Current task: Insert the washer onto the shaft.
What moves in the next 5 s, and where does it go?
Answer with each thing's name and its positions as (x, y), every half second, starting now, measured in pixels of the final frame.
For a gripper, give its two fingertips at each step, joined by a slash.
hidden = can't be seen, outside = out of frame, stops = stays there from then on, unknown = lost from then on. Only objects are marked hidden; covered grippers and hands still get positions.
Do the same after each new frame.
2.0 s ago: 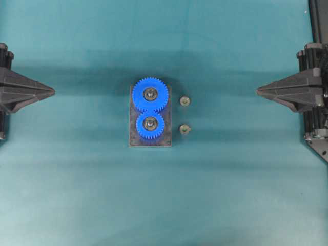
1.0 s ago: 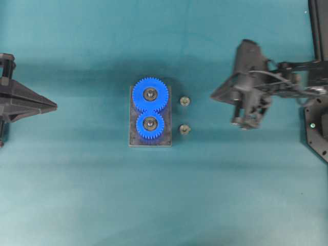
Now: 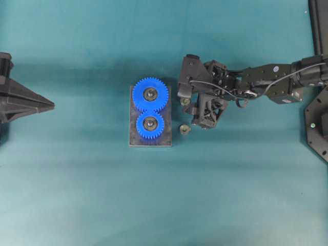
small metal washer: (185, 101) (184, 101) (183, 100) (165, 97) (155, 95) (150, 94) stops
left gripper: (54, 105)/(54, 107) (54, 105)/(54, 107) (52, 105)/(52, 107) (51, 105)/(51, 108) (48, 104)/(48, 107) stops
right gripper: (186, 95)/(184, 110) (185, 97)/(183, 104) (184, 97)/(182, 104) (165, 94)/(163, 101) (156, 92)/(154, 99) (150, 91)/(149, 97) (151, 91)/(149, 97) (151, 91)/(149, 97) (151, 90)/(150, 98) (161, 96)/(158, 105) (175, 112)/(173, 121)

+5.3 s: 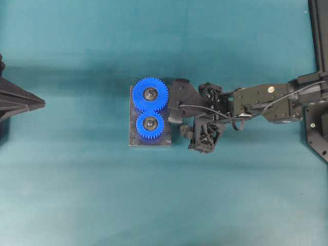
small metal washer: (184, 129) (184, 129) (184, 133) (175, 135) (158, 131) (154, 127) (150, 124) stops
right gripper: (184, 125)/(184, 134) (184, 125)/(184, 133) (184, 129)/(184, 136) (175, 132)/(175, 139) (158, 127)/(158, 134) (154, 123)/(153, 131) (151, 120)/(150, 128) (151, 120)/(150, 127) (151, 120)/(149, 127) (151, 120)/(149, 127) (150, 116)/(148, 132)

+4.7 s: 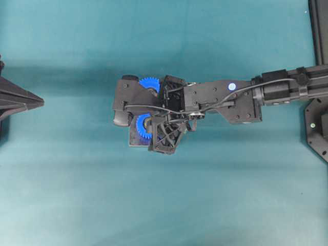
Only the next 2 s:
right gripper: (151, 120)/(149, 127) (150, 114)/(147, 135) (171, 110)/(171, 120) (215, 109)/(215, 111) (236, 110)/(236, 113)

